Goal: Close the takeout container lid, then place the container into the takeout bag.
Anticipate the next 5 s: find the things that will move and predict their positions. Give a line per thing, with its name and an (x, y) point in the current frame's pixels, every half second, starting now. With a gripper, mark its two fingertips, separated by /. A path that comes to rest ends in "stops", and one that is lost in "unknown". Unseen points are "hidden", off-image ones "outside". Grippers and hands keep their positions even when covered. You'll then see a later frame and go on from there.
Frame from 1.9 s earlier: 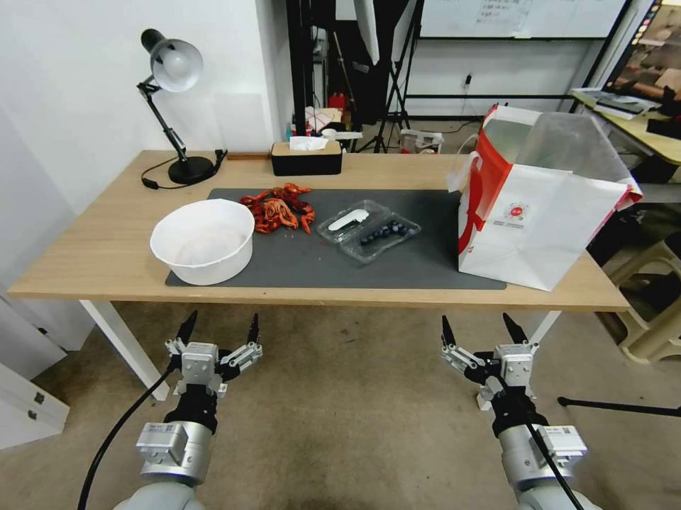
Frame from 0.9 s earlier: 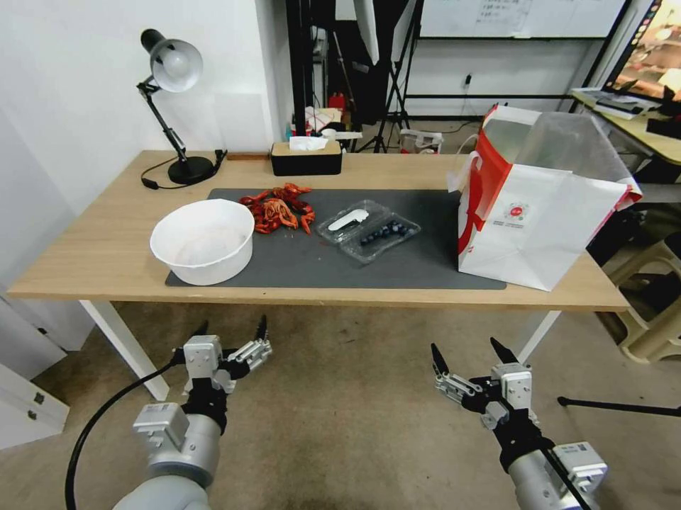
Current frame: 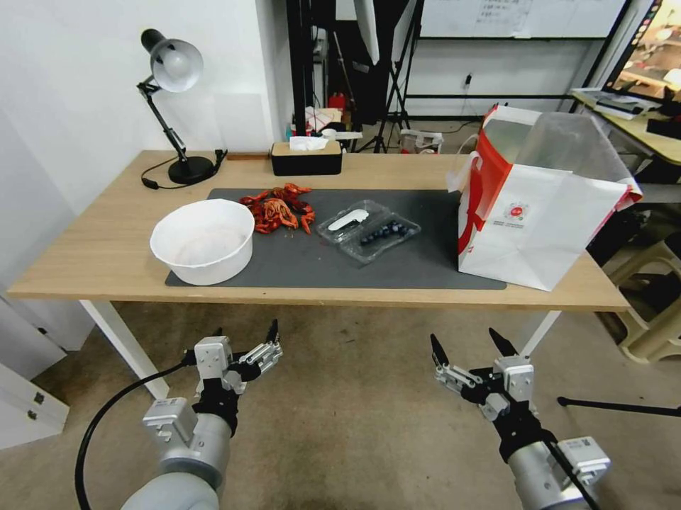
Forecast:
robot's left gripper: (223, 331)/(276, 322) (220, 329)/(273, 320) (211, 334)/(265, 323) (211, 340)/(263, 328) stops
robot's right gripper: (490, 332)/(433, 339) (477, 306)/(425, 312) (444, 253)/(399, 248) (429, 243)/(384, 235) (418, 245)/(374, 240) (409, 248)/(365, 244) (406, 253)/(363, 248) (412, 262)/(369, 256) (420, 263)/(377, 257) (431, 262)/(387, 256) (437, 261)/(394, 254)

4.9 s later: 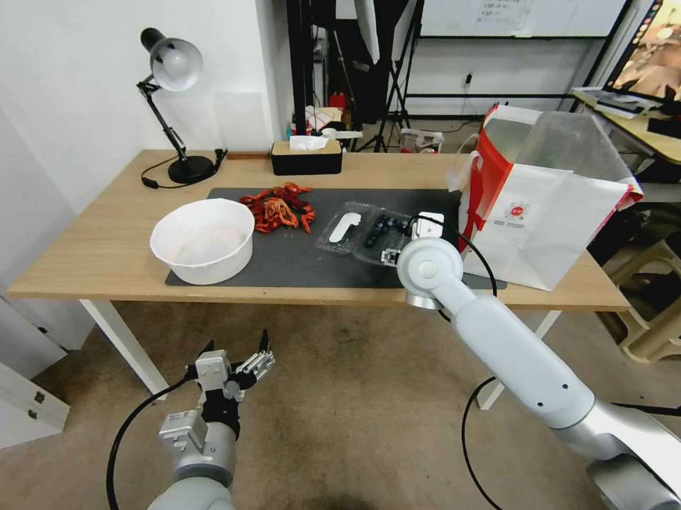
robot's left gripper: (215, 342)/(266, 331) (216, 343)/(267, 332) (215, 343)/(266, 332) (216, 343)/(266, 332) (216, 343)/(267, 332) (216, 343)/(267, 332) (217, 341)/(268, 331) (219, 338)/(271, 327) (221, 336)/(272, 326) (234, 328)/(283, 317) (275, 316)/(302, 285)
robot's right gripper: (436, 261)/(393, 255) (440, 259)/(397, 251) (444, 255)/(400, 248) (447, 256)/(404, 249) (451, 256)/(408, 249) (447, 244)/(404, 236) (436, 202)/(391, 202) (481, 246)/(427, 250) (504, 304)/(447, 304) (499, 324)/(443, 325) (482, 319)/(428, 323)

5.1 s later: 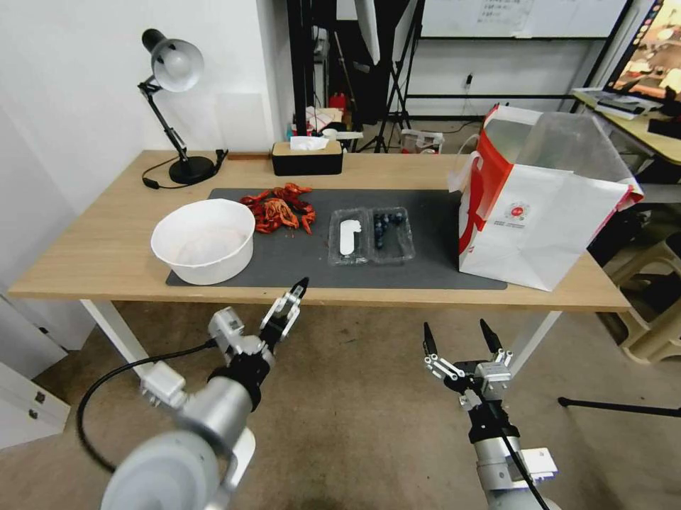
robot's left gripper: (294, 316)/(312, 278) (326, 287)/(338, 245) (352, 273)/(364, 232) (377, 261)/(396, 224) (379, 259)/(403, 224) (377, 264)/(401, 231) (368, 268)/(392, 235) (364, 268)/(386, 235) (361, 265)/(382, 233) (358, 263)/(379, 230) (357, 251)/(376, 218)
robot's right gripper: (481, 322)/(427, 325) (487, 330)/(432, 331) (489, 334)/(433, 335) (490, 337)/(434, 337) (490, 336)/(434, 335) (490, 336)/(435, 335) (489, 337)/(433, 336) stops

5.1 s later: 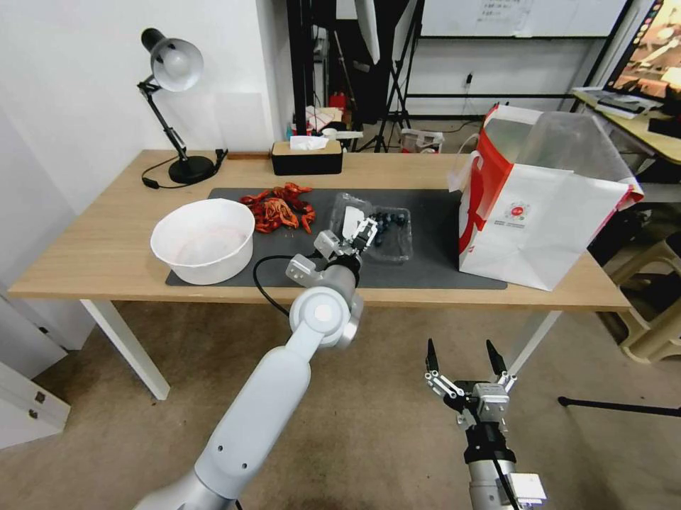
clear plastic blueberry container: (371, 231) (384, 230) (392, 228) (396, 226) stops
robot's left gripper: (358, 249)/(376, 216) (363, 234)/(391, 211) (380, 221)/(414, 205) (400, 221)/(437, 208) (414, 223)/(444, 203) (420, 227)/(433, 215) (416, 233)/(416, 233) stops
robot's right gripper: (487, 341)/(431, 340) (489, 342)/(432, 342) (493, 343)/(435, 343) (498, 341)/(439, 340) (497, 340)/(439, 339) (498, 340)/(439, 339) (510, 311)/(451, 310) (497, 264)/(463, 244) (454, 246)/(428, 222) (450, 240)/(420, 217) (447, 231)/(414, 212)

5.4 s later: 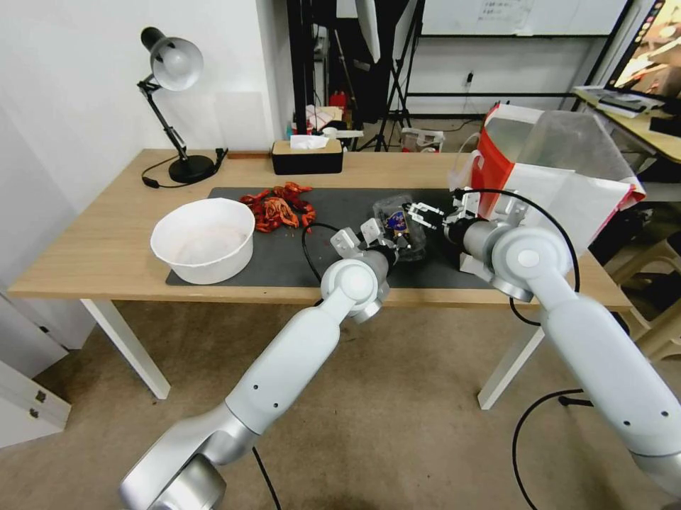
robot's right gripper: (440, 221)/(406, 204) (439, 229)/(403, 218) (433, 229)/(398, 218) (428, 229)/(396, 218) (425, 230)/(393, 219) (424, 231)/(392, 220) (421, 234)/(389, 223) (419, 238)/(387, 227) (416, 238)/(385, 226) stops

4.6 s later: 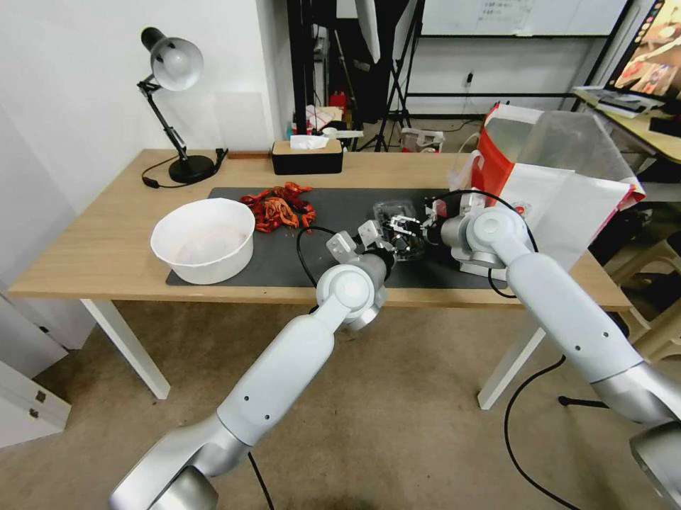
clear plastic blueberry container: (398, 231) (397, 231) (394, 232) (396, 232) (395, 233) (391, 233) (394, 232) (403, 229) (406, 211) (421, 142) (498, 58)
white and red takeout bag: (545, 197) (545, 197) (545, 197) (545, 197) (545, 197) (546, 197) (550, 197) stops
robot's left gripper: (409, 236)/(409, 236) (409, 236)/(409, 235) (409, 235)/(410, 235) (401, 232)/(401, 232) (384, 236)/(384, 236) (350, 246)/(351, 246) (290, 248)/(309, 245) (241, 287)/(286, 290) (230, 304)/(277, 305) (227, 311)/(274, 309) (232, 313)/(277, 311)
robot's right gripper: (415, 239)/(384, 226) (411, 238)/(389, 228) (402, 235)/(397, 232) (402, 234)/(402, 233) (402, 231)/(402, 231) (396, 230)/(396, 230) (415, 237)/(414, 237) (421, 235)/(421, 234) (412, 204)/(412, 204) (420, 120)/(420, 120) (555, 46)/(554, 46)

